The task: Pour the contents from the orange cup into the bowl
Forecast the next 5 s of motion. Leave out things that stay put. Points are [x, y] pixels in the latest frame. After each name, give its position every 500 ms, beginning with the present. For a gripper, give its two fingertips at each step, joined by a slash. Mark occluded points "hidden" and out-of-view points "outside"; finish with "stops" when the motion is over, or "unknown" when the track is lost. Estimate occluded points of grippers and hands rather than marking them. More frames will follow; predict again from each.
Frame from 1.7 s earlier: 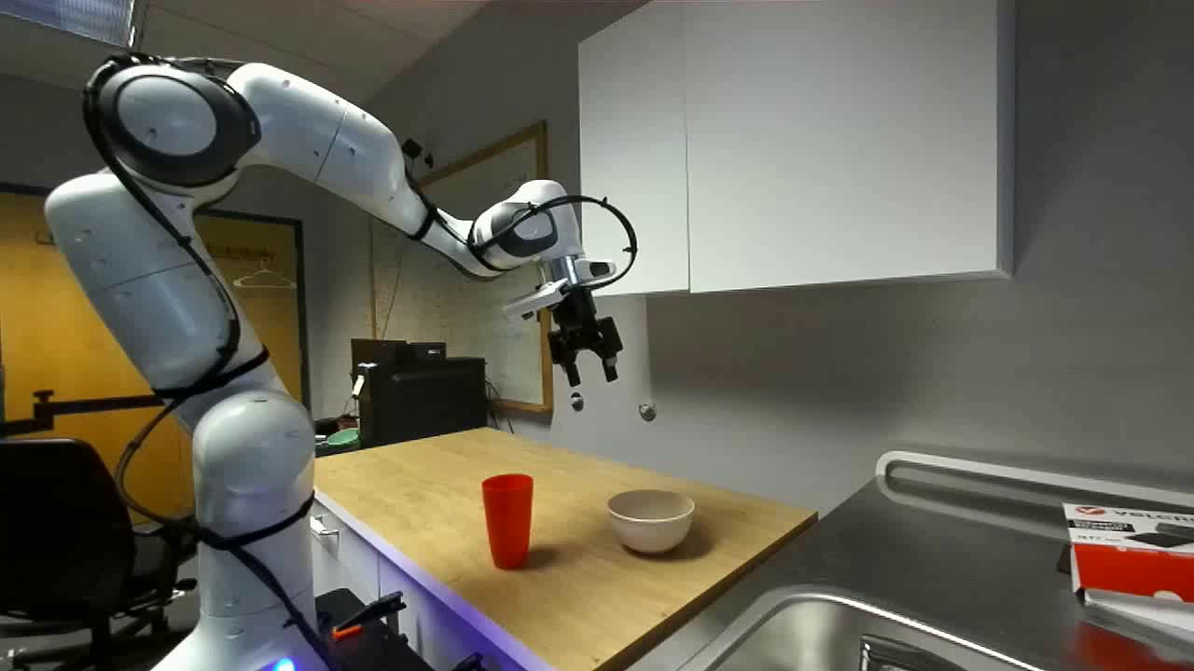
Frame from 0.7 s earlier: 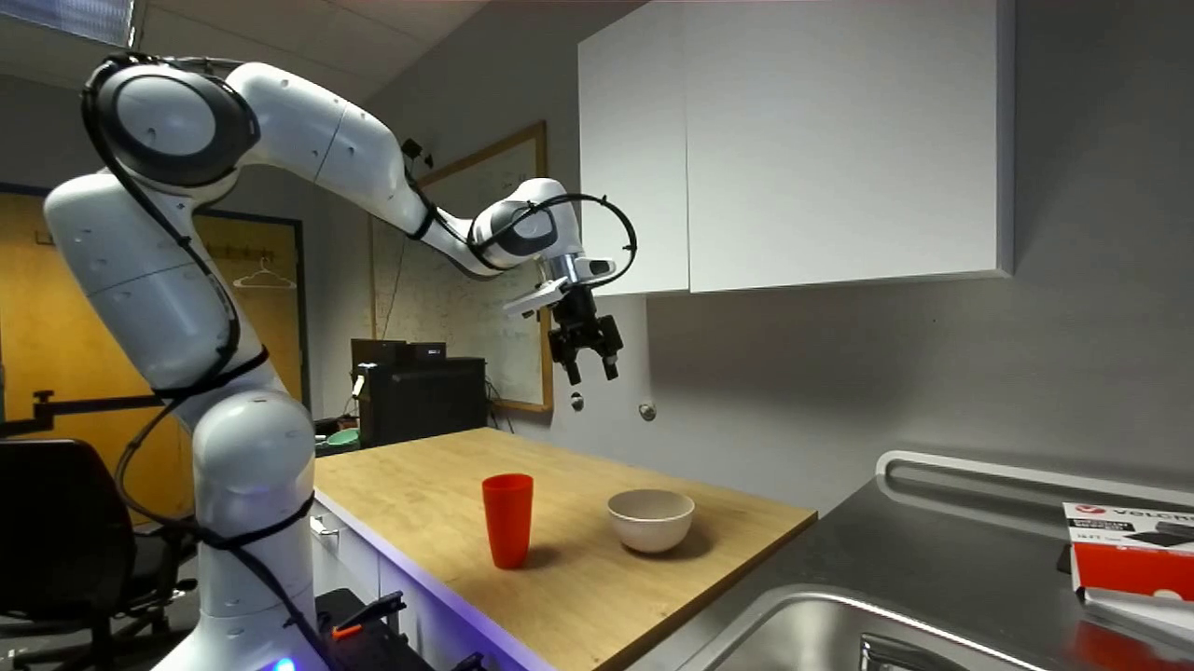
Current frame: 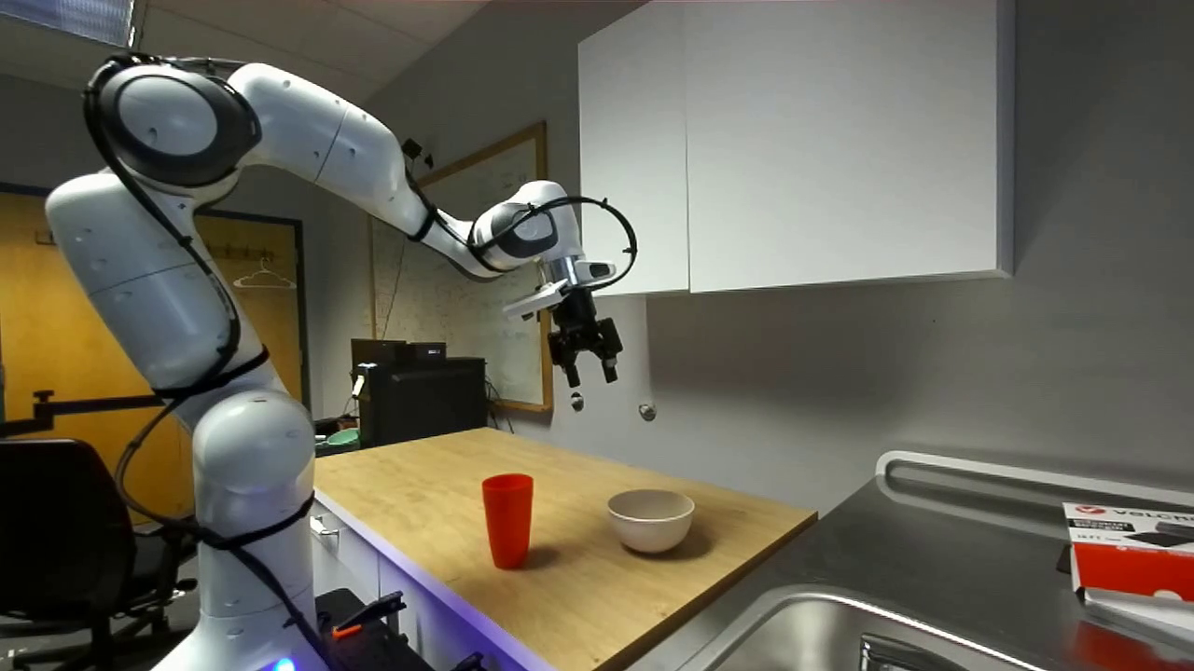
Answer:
orange plastic cup: [507, 520] [507, 520] [507, 520] [507, 520] [507, 520] [507, 520] [507, 520] [508, 520] [518, 516] [528, 513] [543, 498]
gripper: [612, 380]/[577, 384] [605, 396]/[570, 399] [589, 421]/[553, 422] [564, 444]/[530, 440] [535, 452]/[503, 443] [514, 461]/[484, 448] [516, 472]/[486, 455] [519, 481]/[490, 461] [513, 486]/[498, 472] [516, 476]/[514, 475] [530, 465]/[530, 464]

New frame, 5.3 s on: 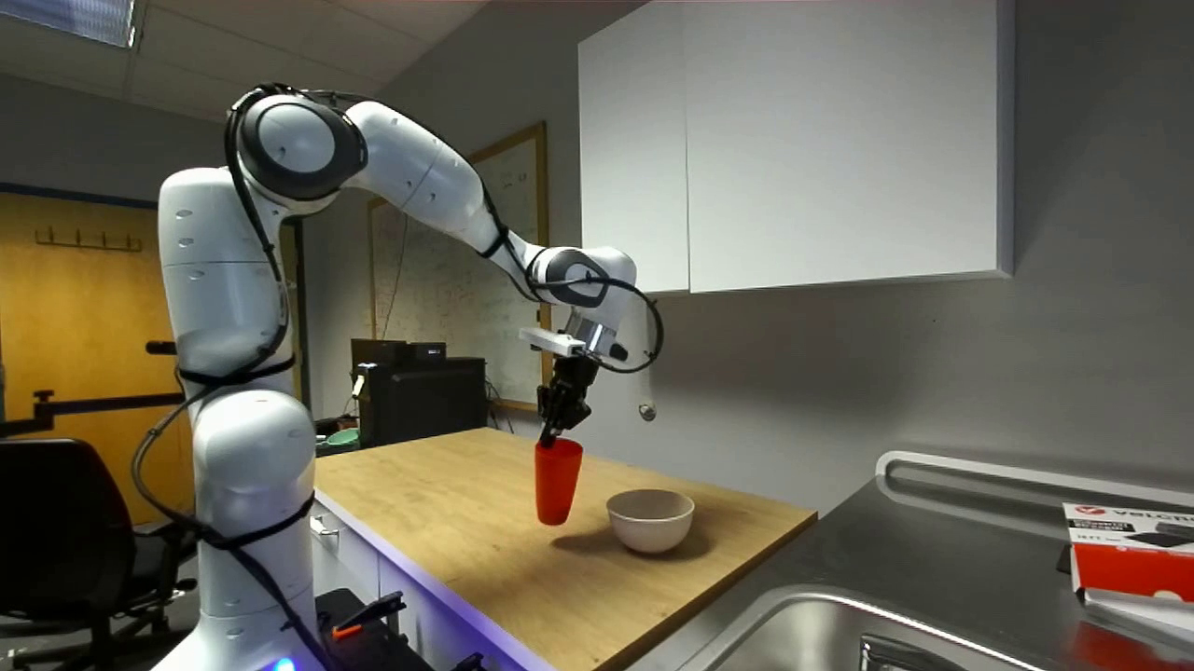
orange plastic cup: [556, 481] [593, 429] [625, 429] [653, 448] [656, 438] [649, 440] [639, 445] [631, 440] [629, 434] [638, 436] [645, 427]
gripper: [545, 445]/[544, 444] [576, 398]/[575, 398] [608, 404]/[607, 403] [639, 425]/[637, 424] [643, 417]/[642, 416] [636, 422]/[636, 421] [627, 428]/[626, 427] [622, 423]/[621, 421] [622, 420]/[622, 419] [634, 425]/[634, 424] [644, 418]/[644, 417]

